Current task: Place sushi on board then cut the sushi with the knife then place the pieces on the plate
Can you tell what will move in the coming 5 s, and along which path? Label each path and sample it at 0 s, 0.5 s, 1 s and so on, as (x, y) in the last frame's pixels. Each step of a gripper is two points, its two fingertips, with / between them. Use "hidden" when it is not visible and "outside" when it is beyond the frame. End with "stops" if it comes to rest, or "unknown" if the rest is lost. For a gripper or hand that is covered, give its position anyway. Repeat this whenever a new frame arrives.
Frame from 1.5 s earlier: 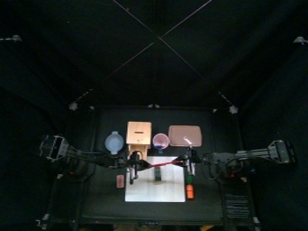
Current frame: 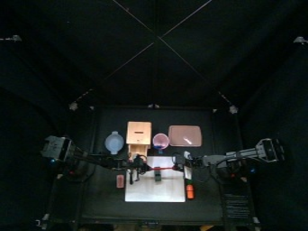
red knife: (162, 169) (162, 168) (162, 168) (162, 168) (162, 169) (162, 170) (162, 170) (162, 170) (161, 171) (163, 171) (163, 175)
robot's left gripper: (150, 169)/(149, 172) (151, 170)/(151, 173) (151, 169)/(151, 171) (151, 170)/(151, 172) (151, 170)/(151, 173) (151, 171)/(151, 174) (151, 172)/(151, 174) (151, 172)/(151, 174) (150, 173)/(150, 175) (151, 174)/(151, 176) (152, 179)/(151, 182)
robot's right gripper: (178, 169)/(178, 166) (178, 168)/(178, 166) (178, 167)/(178, 165) (178, 167)/(178, 165) (178, 168)/(178, 165) (177, 168)/(177, 166) (177, 169)/(177, 166) (177, 169)/(177, 167) (176, 170)/(176, 167) (176, 170)/(176, 168) (177, 175)/(176, 173)

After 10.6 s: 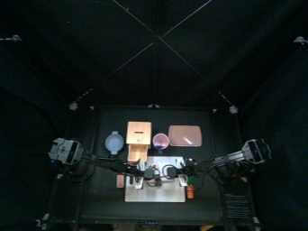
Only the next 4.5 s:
robot's right gripper: (174, 175)/(174, 172) (175, 181)/(175, 178) (175, 181)/(175, 179) (175, 180)/(174, 178) (175, 179)/(174, 177) (174, 179)/(174, 176) (174, 179)/(174, 177) (175, 181)/(174, 179) (176, 179)/(175, 177) (179, 178)/(179, 176)

